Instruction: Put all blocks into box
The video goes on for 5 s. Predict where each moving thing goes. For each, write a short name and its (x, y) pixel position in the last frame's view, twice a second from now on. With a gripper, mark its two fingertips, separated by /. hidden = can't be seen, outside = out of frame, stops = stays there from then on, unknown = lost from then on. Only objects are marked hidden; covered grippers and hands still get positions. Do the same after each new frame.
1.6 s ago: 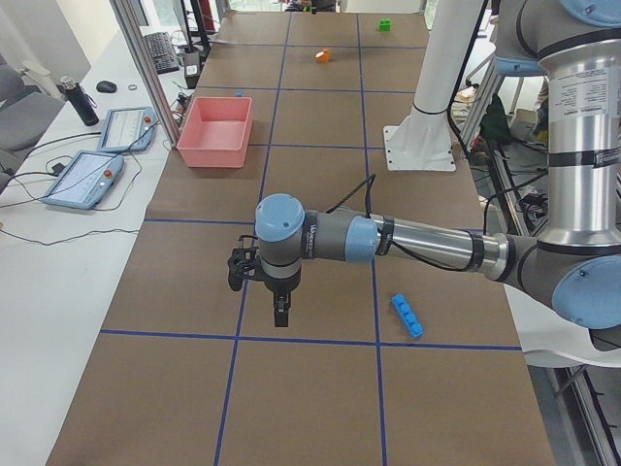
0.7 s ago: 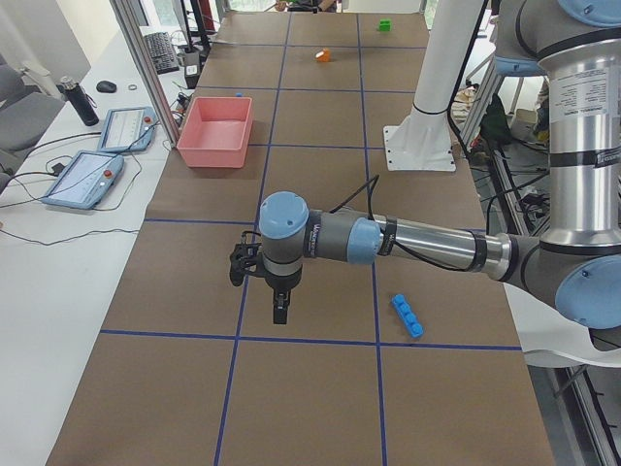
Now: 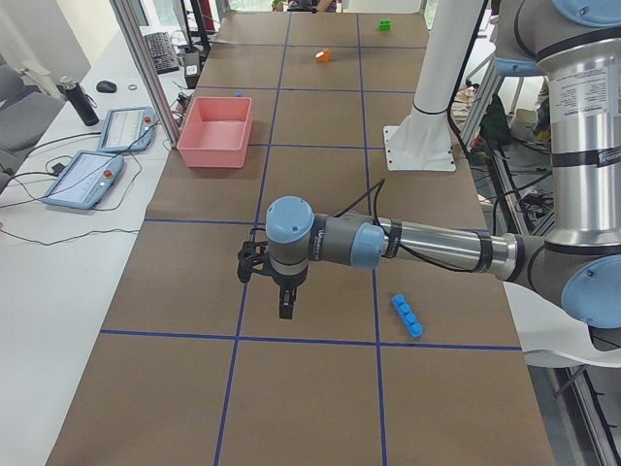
orange block: (323, 56) (323, 56) (323, 56) (323, 56) (323, 56) (322, 56) (304, 59) (281, 67) (248, 88) (217, 109) (223, 136)
robot's left gripper: (287, 313)/(292, 279) (290, 292)/(296, 261) (295, 267)/(296, 238) (296, 264)/(296, 235) (296, 263)/(296, 235) (297, 262)/(297, 234) (298, 248)/(294, 222) (301, 234)/(291, 212) (307, 227)/(293, 209) (305, 230)/(288, 214) (301, 240)/(281, 226)
robot's right gripper: (316, 14)/(314, 6) (317, 21)/(314, 14) (321, 41)/(318, 34) (327, 53)/(325, 46) (325, 59)/(323, 51) (326, 63)/(326, 58) (315, 63)/(316, 60) (277, 67)/(280, 64) (227, 85)/(232, 83) (211, 107)/(219, 106) (206, 102)/(222, 97)

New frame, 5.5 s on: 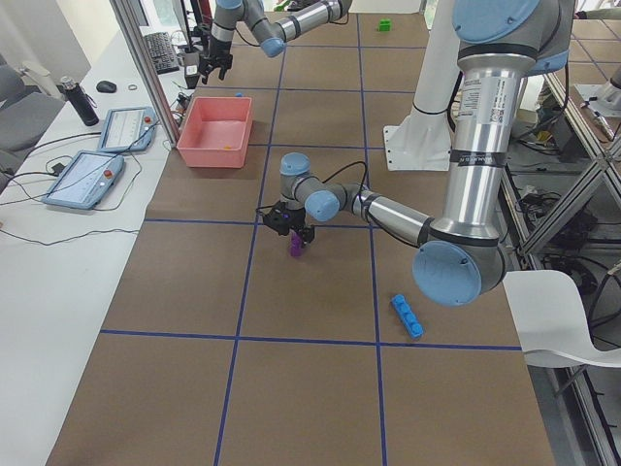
purple block: (296, 243) (295, 241) (287, 226) (271, 204) (243, 169) (215, 134) (201, 119) (202, 124) (204, 130) (206, 135) (207, 137)
small blue block: (239, 96) (239, 96) (239, 96) (239, 96) (239, 96) (239, 96) (239, 96) hidden hidden hidden (224, 140)
robot's left gripper: (302, 246)/(282, 235) (303, 248)/(283, 238) (296, 241)/(288, 237) (278, 198)/(270, 194) (248, 149)/(240, 145) (216, 121)/(207, 118) (205, 122)/(196, 118) (211, 124)/(201, 119) (219, 116)/(201, 104) (246, 139)/(230, 121) (294, 191)/(289, 168)
robot's right gripper: (206, 85)/(221, 81) (207, 81)/(222, 77) (208, 72)/(221, 66) (219, 86)/(231, 79) (227, 97)/(237, 89) (231, 102)/(241, 93) (234, 106)/(243, 98) (233, 100)/(237, 96) (211, 79)/(216, 77) (217, 104)/(223, 102) (243, 100)/(256, 94)

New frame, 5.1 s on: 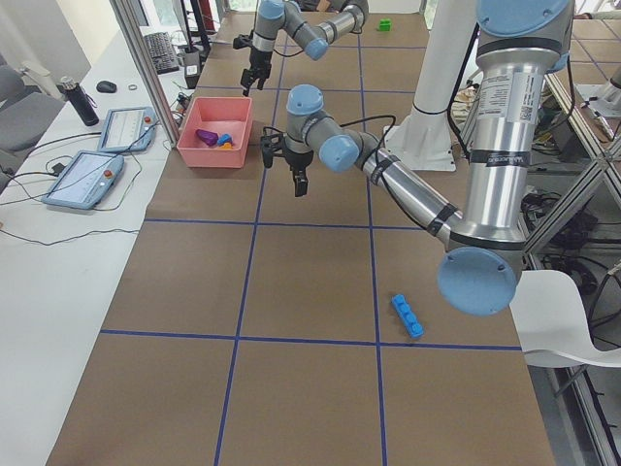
long blue block: (408, 316) (408, 316) (408, 316) (408, 316) (408, 316) (408, 316) (409, 316) (407, 300) (378, 261) (323, 203) (273, 151)
robot's left gripper: (298, 197)/(294, 173) (330, 257)/(340, 232) (355, 302)/(374, 280) (364, 317)/(391, 303) (381, 312)/(407, 298) (389, 319)/(414, 306) (399, 322)/(421, 309) (405, 309)/(413, 303) (382, 268)/(388, 261) (321, 217)/(325, 208) (274, 155)/(275, 147)
robot's right gripper: (247, 96)/(260, 90) (281, 66)/(290, 60) (304, 48)/(309, 40) (320, 40)/(321, 31) (330, 36)/(330, 28) (333, 37)/(332, 28) (340, 36)/(338, 27) (345, 28)/(341, 20) (353, 22)/(350, 14) (365, 22)/(362, 14) (380, 27)/(377, 19)

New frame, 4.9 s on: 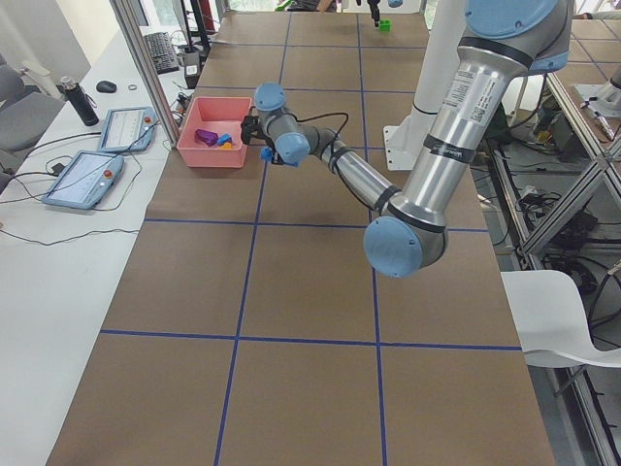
long blue block: (278, 156) (252, 128) (230, 108) (217, 112) (227, 124) (236, 133) stops
green block: (384, 25) (384, 25) (381, 25) (369, 24) (329, 20) (291, 30) (266, 63) (242, 96) (224, 116) (215, 120) (213, 121)
robot's left gripper: (282, 166)/(283, 157) (255, 125)/(254, 117) (227, 112)/(226, 104) (215, 117)/(215, 110) (218, 123)/(217, 110) (221, 139)/(220, 118) (210, 194)/(216, 170) (196, 251)/(210, 225) (211, 268)/(225, 241) (235, 270)/(246, 242) (256, 284)/(265, 255)
robot's right gripper: (378, 26)/(374, 18) (389, 27)/(386, 19) (388, 29)/(387, 25) (375, 29)/(374, 27) (333, 20)/(333, 19) (285, 32)/(286, 30) (247, 66)/(250, 63) (232, 100)/(235, 97) (226, 106)/(236, 100) (247, 72)/(255, 65) (286, 37)/(288, 30)

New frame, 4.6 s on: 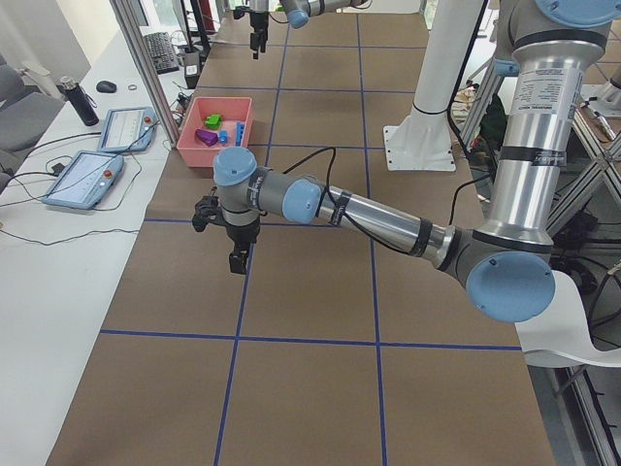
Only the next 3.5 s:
robot's left gripper: (242, 272)/(252, 244) (261, 289)/(269, 259) (272, 299)/(281, 268) (274, 301)/(283, 270) (278, 306)/(287, 275) stops
robot's right gripper: (256, 62)/(263, 55) (295, 31)/(295, 23) (314, 13)/(312, 5) (315, 10)/(313, 1) (313, 5)/outside (319, 7)/outside stops

